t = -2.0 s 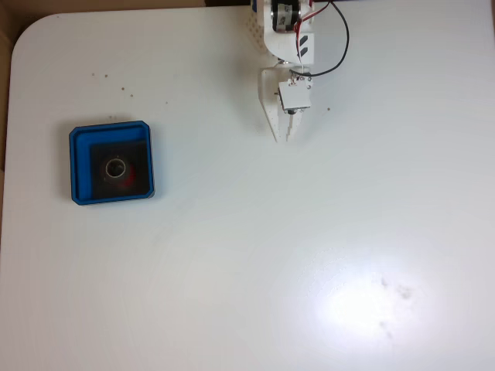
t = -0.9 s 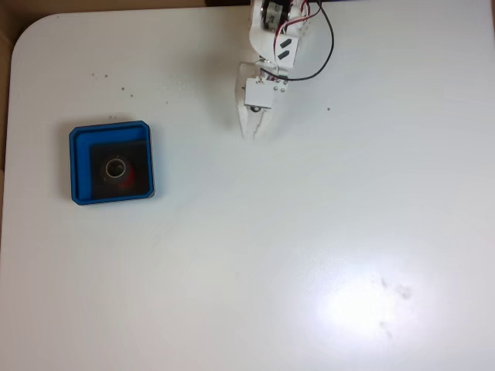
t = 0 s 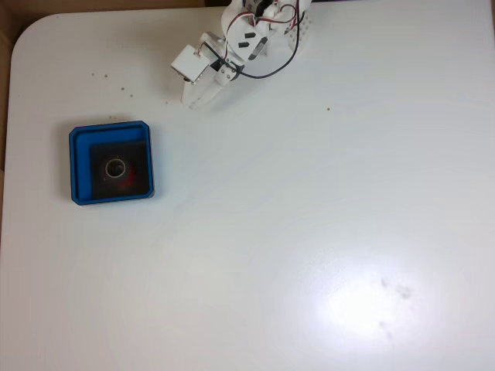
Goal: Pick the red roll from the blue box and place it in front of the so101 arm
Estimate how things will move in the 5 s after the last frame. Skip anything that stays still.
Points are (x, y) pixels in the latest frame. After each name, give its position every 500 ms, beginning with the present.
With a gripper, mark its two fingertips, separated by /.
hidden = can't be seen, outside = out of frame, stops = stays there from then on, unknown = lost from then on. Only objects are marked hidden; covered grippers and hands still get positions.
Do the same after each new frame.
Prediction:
red tape roll: (118, 172) (118, 172) (118, 172) (118, 172) (118, 172) (118, 172) (120, 171) (124, 170) (125, 170) (120, 167) (104, 166)
gripper: (180, 105)/(180, 105) (145, 115)/(145, 115) (113, 158)/(113, 158) (101, 167)/(101, 167) (93, 169)/(93, 169) (93, 165)/(110, 166) (96, 165)/(113, 166) (103, 166)/(120, 166) (104, 166)/(121, 166) (104, 165)/(106, 165) (95, 163)/(97, 163)

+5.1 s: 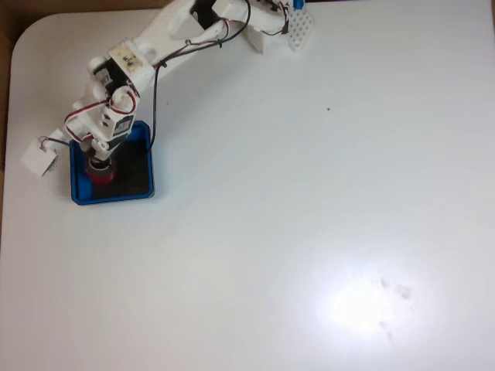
red tape roll: (101, 166) (77, 150) (148, 148) (219, 146) (290, 145) (294, 148) (293, 145) (292, 143) (289, 146) stops
gripper: (86, 162)/(87, 162) (59, 146)/(60, 147) (130, 168)/(132, 168) (247, 167)/(248, 166) (279, 157)/(280, 156) (283, 162)/(283, 162) (282, 156)/(283, 155) (282, 156)/(283, 155) (282, 158)/(286, 151) (284, 138)/(289, 135) (284, 136)/(289, 135)

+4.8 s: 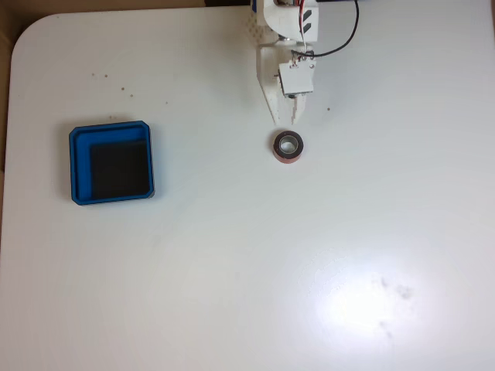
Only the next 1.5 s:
gripper: (284, 131)/(289, 129) (286, 146)/(291, 145) (288, 146)/(292, 145) (288, 145)/(288, 145)

